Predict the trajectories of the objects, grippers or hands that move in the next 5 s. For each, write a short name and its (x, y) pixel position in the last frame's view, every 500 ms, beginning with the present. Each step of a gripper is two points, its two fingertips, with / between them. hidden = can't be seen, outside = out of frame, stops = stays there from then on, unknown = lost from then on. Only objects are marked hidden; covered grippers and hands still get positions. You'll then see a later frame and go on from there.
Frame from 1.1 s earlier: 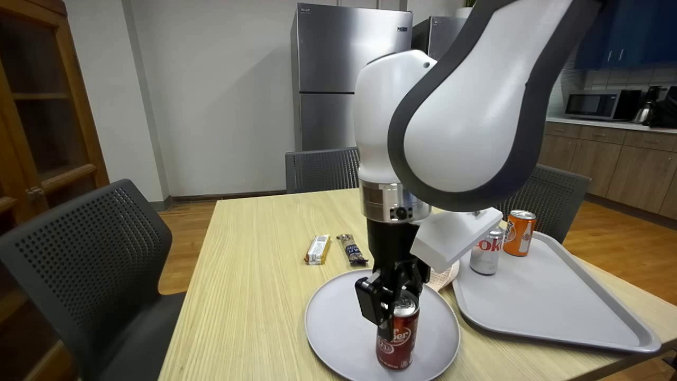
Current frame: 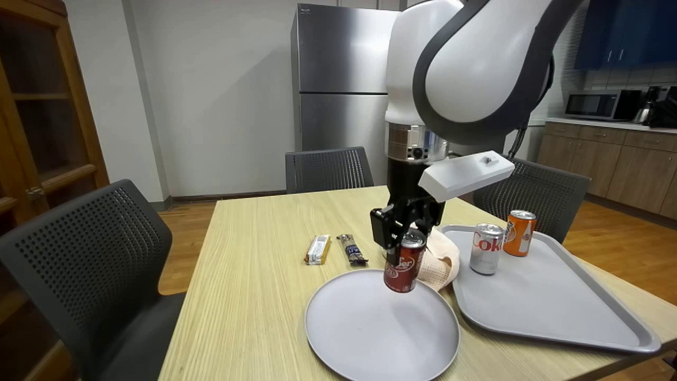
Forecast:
dark red Dr Pepper can: (404, 261) (422, 253) (441, 247) (479, 251) (515, 256) (544, 263) (553, 272) (555, 277) stops
gripper: (416, 250)/(394, 263) (431, 238)/(406, 248) (454, 237)/(429, 247) (492, 241)/(466, 250) (534, 247)/(508, 255) (562, 253)/(533, 259) (571, 265)/(542, 270) (574, 266)/(540, 271) (564, 233)/(522, 239) (540, 207)/(501, 214) (501, 196)/(466, 205)

